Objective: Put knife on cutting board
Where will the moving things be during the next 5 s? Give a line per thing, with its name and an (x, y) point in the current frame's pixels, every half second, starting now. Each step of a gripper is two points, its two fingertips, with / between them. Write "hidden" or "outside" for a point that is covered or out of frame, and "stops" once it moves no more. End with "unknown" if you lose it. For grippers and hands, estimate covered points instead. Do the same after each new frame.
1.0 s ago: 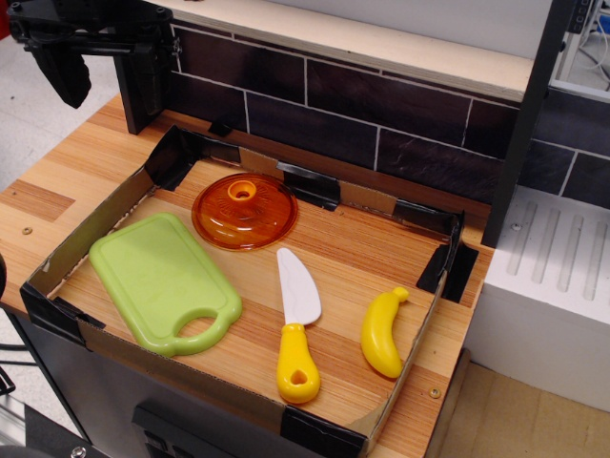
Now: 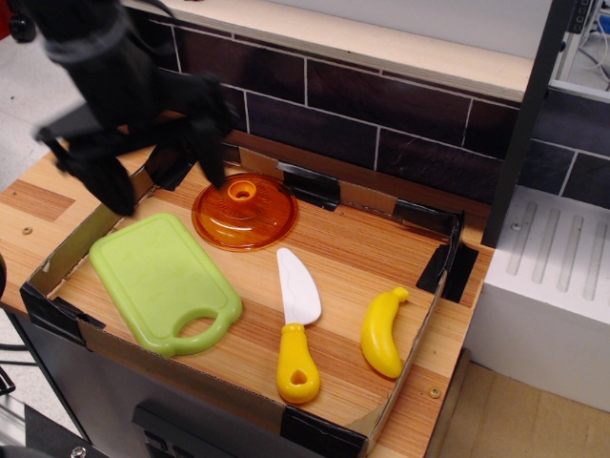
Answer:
toy knife with yellow handle and white blade: (298, 326) (298, 326) (298, 326) (298, 326) (298, 326) (291, 320) (254, 276) (192, 229) (158, 215) (170, 247) (174, 260)
black robot gripper: (125, 214)/(218, 185) (183, 295)/(280, 280) (223, 356)/(318, 350) (243, 379)/(331, 382) (260, 384)/(330, 390) (260, 374)/(315, 380) (218, 336)/(277, 335) (169, 293)/(227, 277) (137, 277)/(192, 263) (140, 298)/(199, 289) (113, 288)/(201, 279)

